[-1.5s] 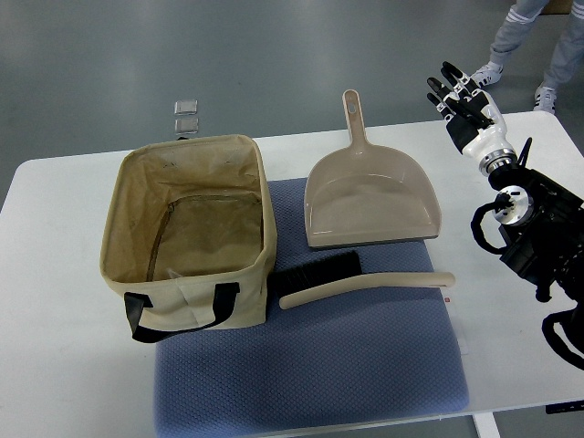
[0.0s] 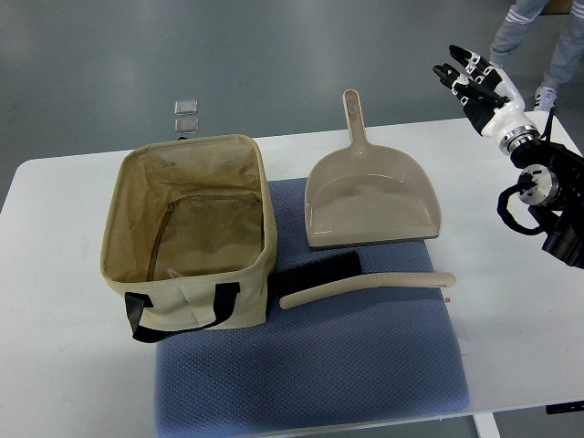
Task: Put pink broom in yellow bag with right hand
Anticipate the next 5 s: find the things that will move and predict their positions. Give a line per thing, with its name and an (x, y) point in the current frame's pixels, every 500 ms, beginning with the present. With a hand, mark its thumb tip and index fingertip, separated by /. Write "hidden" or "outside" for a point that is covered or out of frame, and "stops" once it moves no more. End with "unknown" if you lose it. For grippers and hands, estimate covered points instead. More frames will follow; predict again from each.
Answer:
pink hand broom with black bristles: (354, 281) (354, 281) (354, 281) (354, 281) (354, 281) (354, 281) (353, 280) (353, 279) (350, 289) (354, 292) (376, 266)
black and white robot hand: (454, 87)/(434, 68) (420, 157)/(395, 127) (409, 213)/(379, 181) (413, 260)/(378, 234) (415, 288)/(379, 264) (415, 288)/(380, 264) (415, 288)/(382, 264) (411, 288)/(382, 268) (400, 279)/(381, 268) (405, 274)/(386, 264) (427, 241)/(408, 233)

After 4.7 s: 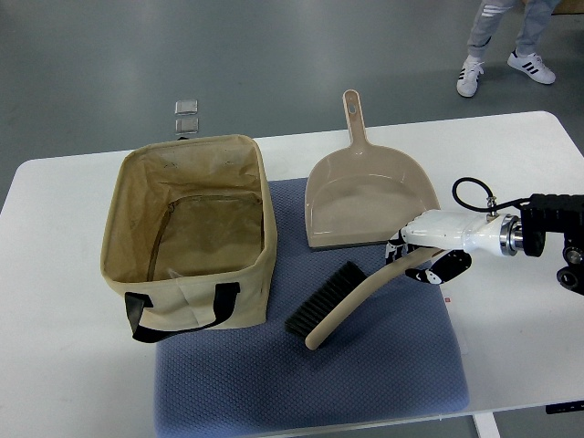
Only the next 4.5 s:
pink hand broom with black bristles: (356, 293) (388, 249) (421, 151) (354, 69) (222, 102) (197, 176) (201, 194) (203, 208) stops
black and white robot hand: (407, 272)/(388, 263) (440, 221)/(420, 215) (478, 125)/(456, 115) (426, 28)/(401, 18) (277, 65)/(256, 56) (244, 139)/(225, 133) (280, 103)/(263, 75) (337, 71)/(321, 31) (452, 66)/(433, 48) (460, 87)/(444, 63)

